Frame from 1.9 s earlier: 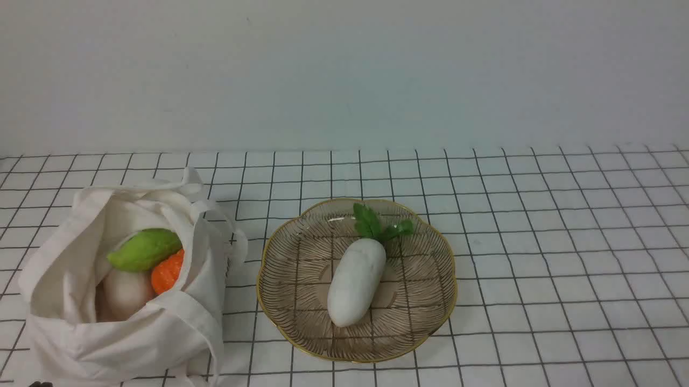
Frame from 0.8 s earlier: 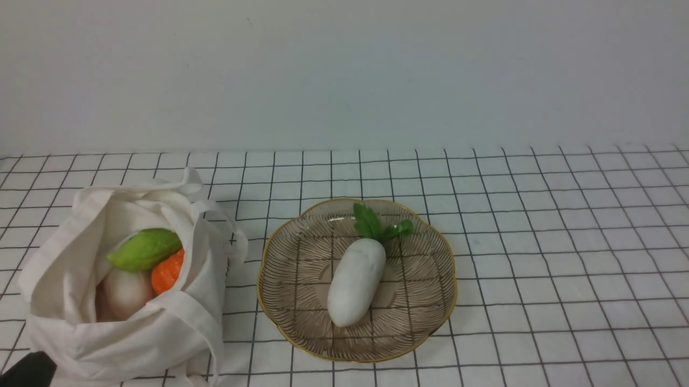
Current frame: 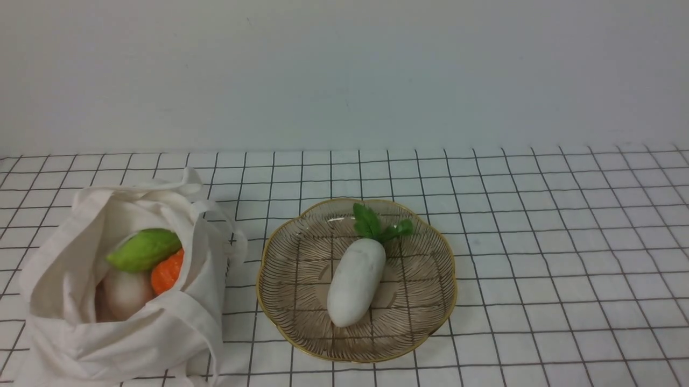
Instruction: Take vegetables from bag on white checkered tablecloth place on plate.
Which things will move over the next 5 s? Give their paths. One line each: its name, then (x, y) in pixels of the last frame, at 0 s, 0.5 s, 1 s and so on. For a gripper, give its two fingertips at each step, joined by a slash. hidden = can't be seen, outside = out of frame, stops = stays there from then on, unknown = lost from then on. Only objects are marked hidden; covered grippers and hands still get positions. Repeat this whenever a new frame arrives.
green cucumber: (144, 249) (144, 249) (144, 249) (131, 249) (118, 249) (110, 243) (139, 262) (153, 295) (157, 306) (156, 297) (155, 291)
white cloth bag: (127, 283) (127, 283) (127, 283) (122, 285) (116, 288) (112, 288) (129, 298) (137, 308) stops
orange pumpkin: (172, 273) (172, 273) (172, 273) (165, 275) (157, 277) (151, 276) (168, 291) (179, 308) (182, 314) (178, 311) (174, 306)
robot's left gripper: outside (96, 258)/(96, 258) (121, 232)/(128, 236) (110, 243)/(139, 265) (118, 260)/(140, 274) (83, 248)/(110, 261) (110, 276)/(139, 283) (147, 309)/(176, 311) (141, 327)/(170, 329) (135, 322)/(184, 324) (141, 319)/(175, 321)

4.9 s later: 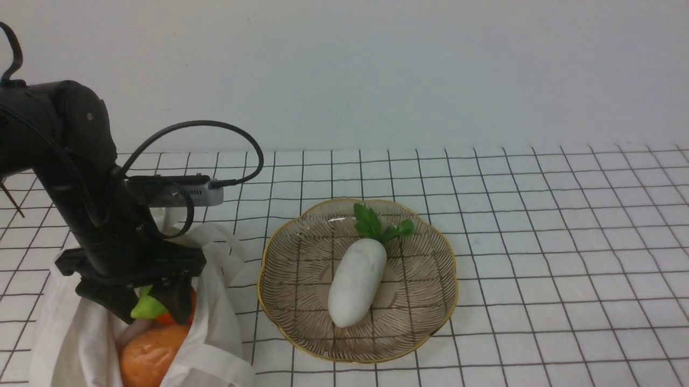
green cucumber: (156, 292) (150, 284) (136, 295) (122, 305) (245, 264) (307, 259) (315, 269) stops
white cloth bag: (140, 310) (136, 303) (136, 295) (136, 286) stops
orange pumpkin: (175, 309) (170, 298) (166, 278) (162, 259) stops
brown potato: (156, 355) (152, 352) (149, 334) (146, 317) stops
robot's left gripper: (141, 319)/(184, 320) (131, 306)/(154, 309) (103, 293)/(128, 292) (101, 356)/(127, 354) (190, 303)/(213, 307) (295, 305)/(316, 311) (273, 264)/(316, 277) (221, 130)/(221, 130) (22, 128)/(22, 128) outside outside

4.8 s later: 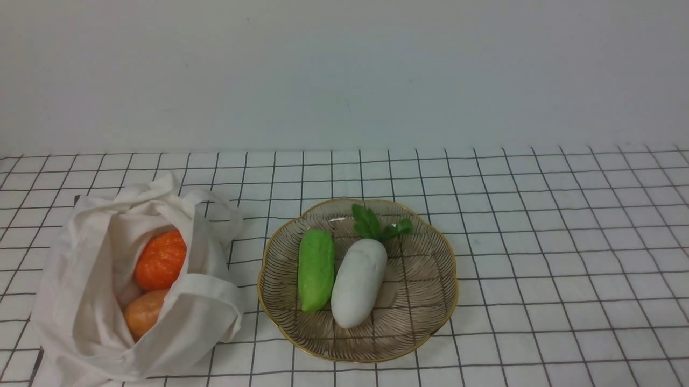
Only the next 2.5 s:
robot's left gripper: outside (3, 350)/(3, 350) outside stops

